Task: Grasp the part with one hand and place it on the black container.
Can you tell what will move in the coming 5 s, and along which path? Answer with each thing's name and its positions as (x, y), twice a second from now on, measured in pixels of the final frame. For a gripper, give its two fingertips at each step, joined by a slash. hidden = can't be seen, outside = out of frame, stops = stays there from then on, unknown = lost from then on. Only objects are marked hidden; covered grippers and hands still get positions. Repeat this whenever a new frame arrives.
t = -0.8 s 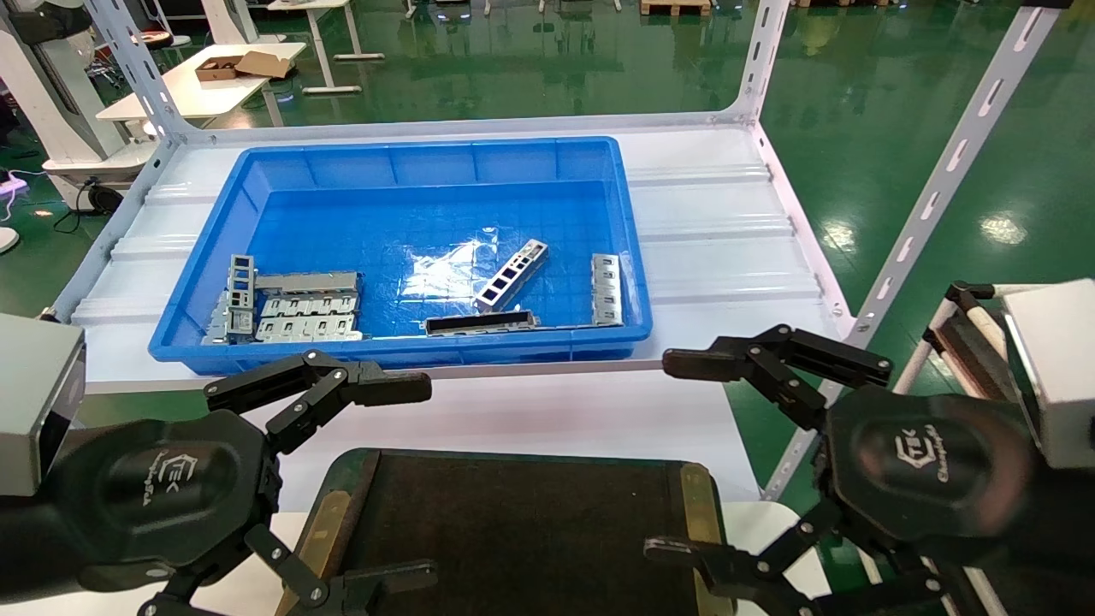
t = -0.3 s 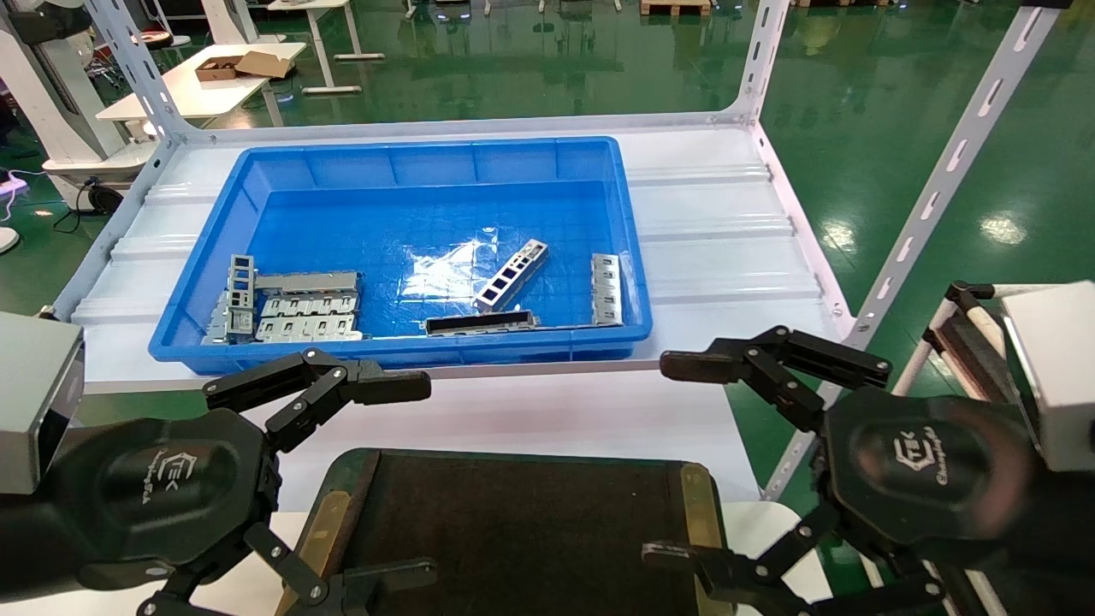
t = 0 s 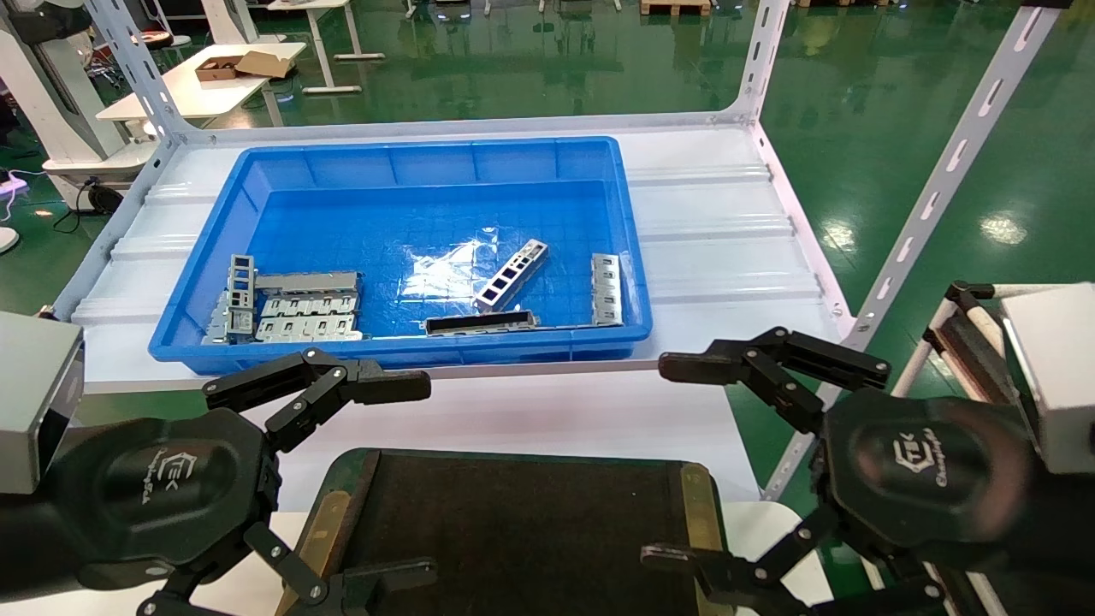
slotted silver metal bracket: (512, 275) (512, 275) (512, 275) (512, 275) (512, 275) (512, 275) (512, 275) (512, 275) (515, 275) (522, 252) (551, 228)
robot's left gripper: (407, 560)/(407, 406) (407, 561)/(407, 406) (416, 550)/(413, 400) (477, 431)/(454, 328) (542, 291)/(501, 237) (557, 266)/(512, 228) (547, 279)/(502, 246) (532, 285)/(493, 259) (523, 283)/(502, 269) (527, 249)/(516, 242) (546, 233)/(537, 225)
robot's right gripper: (658, 559)/(658, 365) (657, 564)/(657, 369) (657, 564)/(657, 369) (657, 564)/(657, 369) (657, 564)/(657, 369) (657, 564)/(657, 369) (657, 563)/(657, 369) (645, 546)/(647, 380) (626, 501)/(629, 410) (619, 466)/(621, 440) (619, 458)/(619, 448)

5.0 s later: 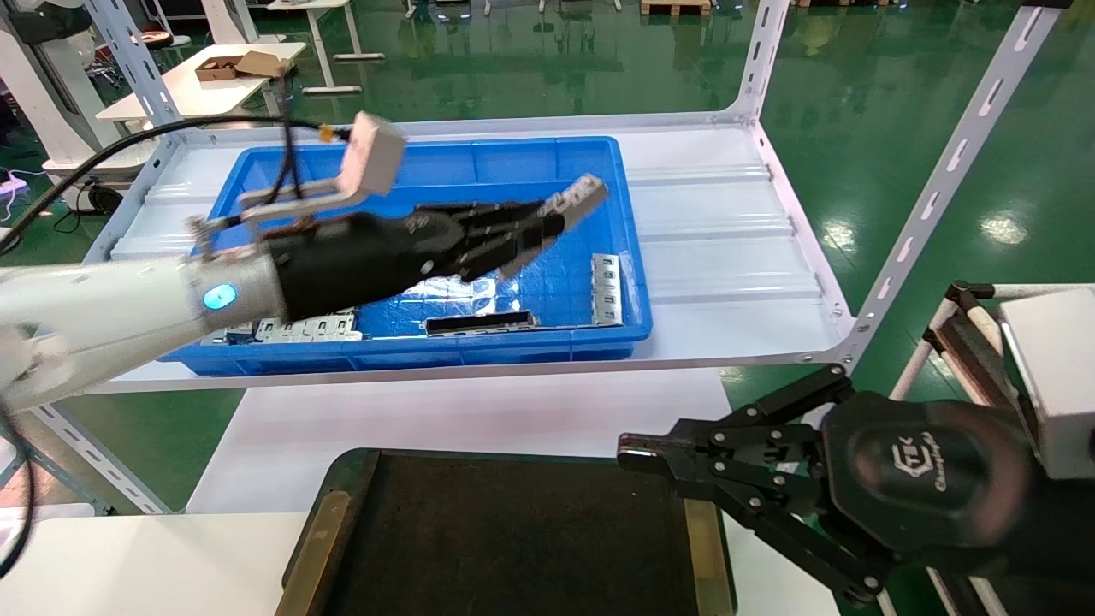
slotted silver metal bracket: (551, 228) (554, 440) (554, 558) (552, 527) (549, 514) (545, 514) (541, 518) (539, 522) (544, 525) (548, 528) (551, 530)
robot's left gripper: (546, 233)/(537, 225) (546, 420)/(540, 407) (553, 538)/(545, 530) (555, 517)/(545, 515) (548, 508)/(538, 508) (545, 506)/(535, 508) (539, 510)/(529, 512) (542, 514)/(532, 517) (552, 499)/(534, 500) (542, 507)/(509, 491) (513, 558)/(477, 507)
robot's right gripper: (619, 458)/(619, 448) (619, 458)/(619, 448) (619, 458)/(619, 448) (619, 458)/(619, 448) (619, 458)/(619, 448) (619, 458)/(619, 448) (619, 458)/(619, 448) (619, 458)/(619, 448) (620, 476)/(622, 431) (633, 521)/(635, 396) (651, 555)/(652, 374)

